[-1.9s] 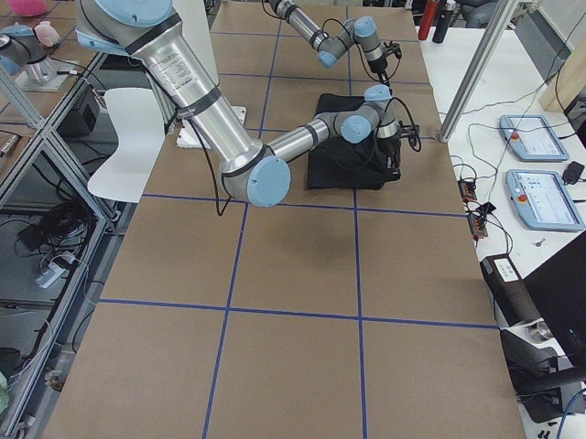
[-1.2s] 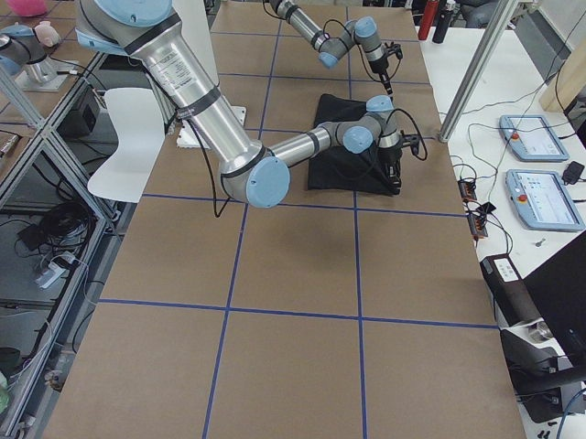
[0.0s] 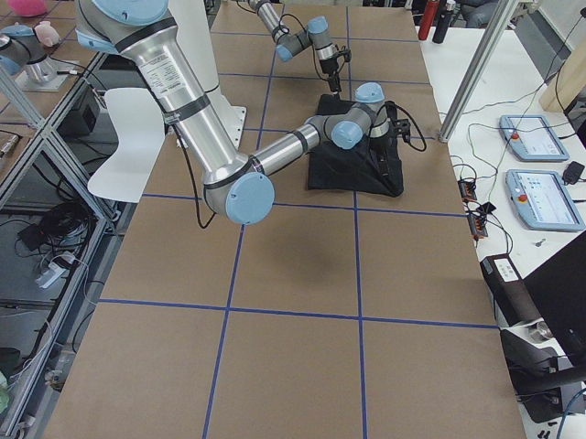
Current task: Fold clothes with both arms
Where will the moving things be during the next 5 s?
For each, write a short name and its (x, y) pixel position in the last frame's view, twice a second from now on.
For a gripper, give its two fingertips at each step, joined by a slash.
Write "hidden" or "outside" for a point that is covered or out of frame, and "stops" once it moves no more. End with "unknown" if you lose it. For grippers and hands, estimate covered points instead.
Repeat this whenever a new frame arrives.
black shirt: (354, 146) (354, 146) (354, 146) (354, 146) (353, 144) (352, 143) (358, 130) (366, 117) (373, 113) (379, 111) (379, 111)
robot's left gripper: (339, 93)/(337, 100) (333, 95)/(330, 102) (331, 93)/(328, 100) (326, 98)/(323, 104) (322, 101)/(320, 106) (322, 98)/(322, 98) (346, 78)/(346, 78) (382, 71)/(382, 71) (396, 70)/(395, 71) (395, 63)/(390, 72) (392, 61)/(386, 71)
robot's right gripper: (384, 160)/(386, 177) (384, 159)/(386, 177) (383, 159)/(385, 176) (383, 160)/(384, 177) (383, 161)/(384, 179) (382, 161)/(383, 178) (378, 158)/(380, 175) (373, 151)/(374, 168) (366, 144)/(367, 161) (360, 128)/(359, 145) (356, 115)/(356, 130)

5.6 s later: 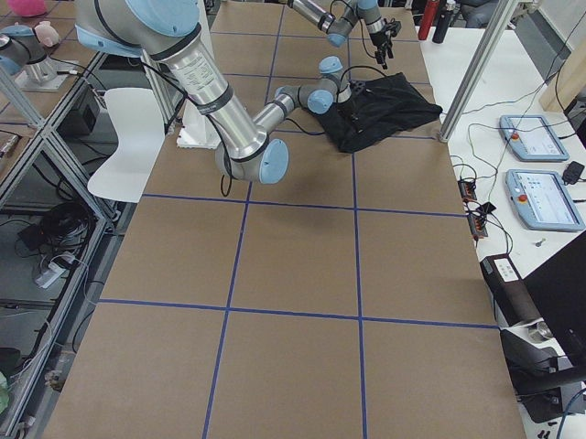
black shirt: (379, 111) (379, 111) (379, 111) (378, 112) (374, 115) (370, 119) (366, 121) stops
robot's left gripper: (391, 60)/(385, 71) (390, 61)/(385, 71) (389, 61)/(384, 71) (389, 61)/(383, 71) (389, 61)/(383, 71) (389, 61)/(383, 71) (389, 61)/(384, 71) (389, 61)/(384, 71) (380, 68)/(378, 75) (344, 82)/(344, 87) (311, 101)/(313, 105)
robot's right gripper: (349, 126)/(360, 135) (344, 133)/(355, 139) (349, 136)/(353, 138) (353, 137)/(353, 137) (353, 138)/(353, 138) (344, 152)/(344, 152) (335, 157)/(335, 158) (336, 131)/(341, 143) (343, 119)/(347, 134) (353, 121)/(358, 136) (358, 127)/(364, 142)

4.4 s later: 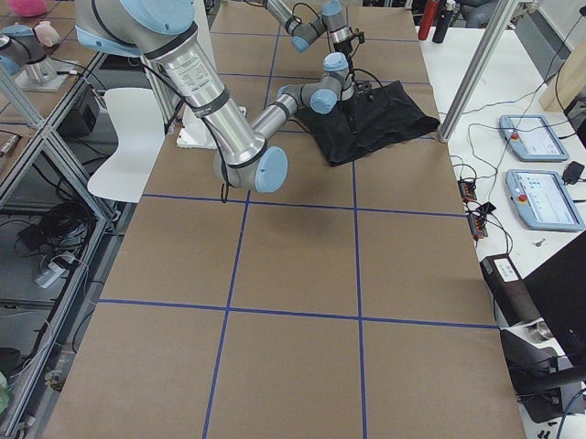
black shirt: (364, 122) (364, 122) (364, 122) (364, 122) (364, 122) (354, 122) (338, 122) (324, 122) (323, 118) (323, 115) (323, 113)
robot's left gripper: (353, 79)/(352, 83) (316, 97)/(318, 102) (302, 107)/(305, 112) (301, 110)/(303, 114) (298, 114)/(299, 116) (295, 110)/(295, 110) (280, 109)/(280, 109) (263, 97)/(263, 97) (265, 87)/(265, 87) (267, 83)/(267, 83) (266, 80)/(264, 82)
robot's right gripper: (351, 120)/(355, 135) (358, 126)/(363, 141) (359, 128)/(365, 143) (359, 129)/(365, 144) (360, 128)/(366, 144) (360, 128)/(366, 143) (360, 128)/(366, 143) (360, 128)/(366, 143) (360, 128)/(366, 143) (360, 127)/(365, 142) (357, 123)/(363, 139)

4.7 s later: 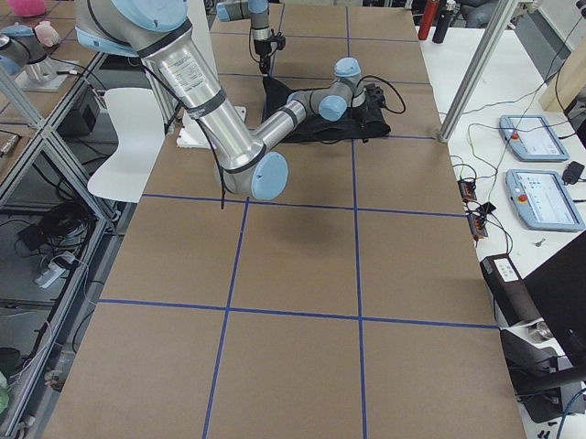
robot's right gripper: (359, 126)/(365, 142) (354, 122)/(359, 137) (346, 117)/(350, 133) (346, 116)/(349, 132) (341, 119)/(343, 135) (315, 119)/(317, 135) (290, 122)/(292, 137) (278, 125)/(281, 138) stops

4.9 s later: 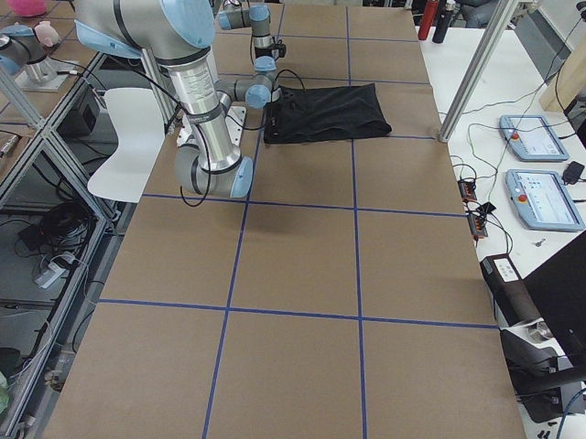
robot's left gripper: (268, 90)/(268, 90) (268, 90)/(268, 90) (268, 90)/(268, 90) (268, 90)/(268, 90) (268, 90)/(268, 90) (268, 90)/(268, 90) (268, 90)/(268, 90) (268, 90)/(268, 90) (268, 89)/(268, 89) (271, 86)/(271, 86) (264, 71)/(264, 71)
robot's right gripper: (276, 129)/(277, 137) (277, 129)/(277, 132) (277, 129)/(277, 130) (276, 126)/(276, 137) (271, 128)/(271, 142) (267, 131)/(266, 141) (267, 133)/(265, 142) (268, 136)/(268, 140) (275, 130)/(275, 130) (283, 122)/(283, 123) (272, 110)/(272, 110)

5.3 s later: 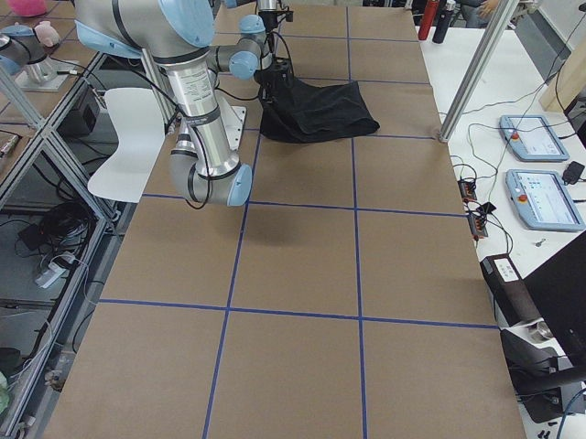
black shirt: (315, 109) (325, 108) (333, 107) (341, 107) (348, 106) (352, 108) stops
robot's left gripper: (271, 65)/(271, 65) (308, 66)/(308, 67) (348, 64)/(348, 64) (366, 68)/(366, 68) (370, 72)/(370, 73) (370, 72)/(370, 75) (372, 57)/(369, 68) (364, 36)/(359, 47) (357, 9)/(354, 20) outside outside
robot's right gripper: (272, 105)/(272, 105) (301, 96)/(301, 96) (339, 98)/(339, 98) (365, 91)/(365, 91) (378, 93)/(378, 94) (381, 88)/(380, 94) (383, 79)/(381, 94) (382, 92)/(383, 105) (383, 140)/(390, 157) (371, 211)/(382, 235) (327, 275)/(332, 307)

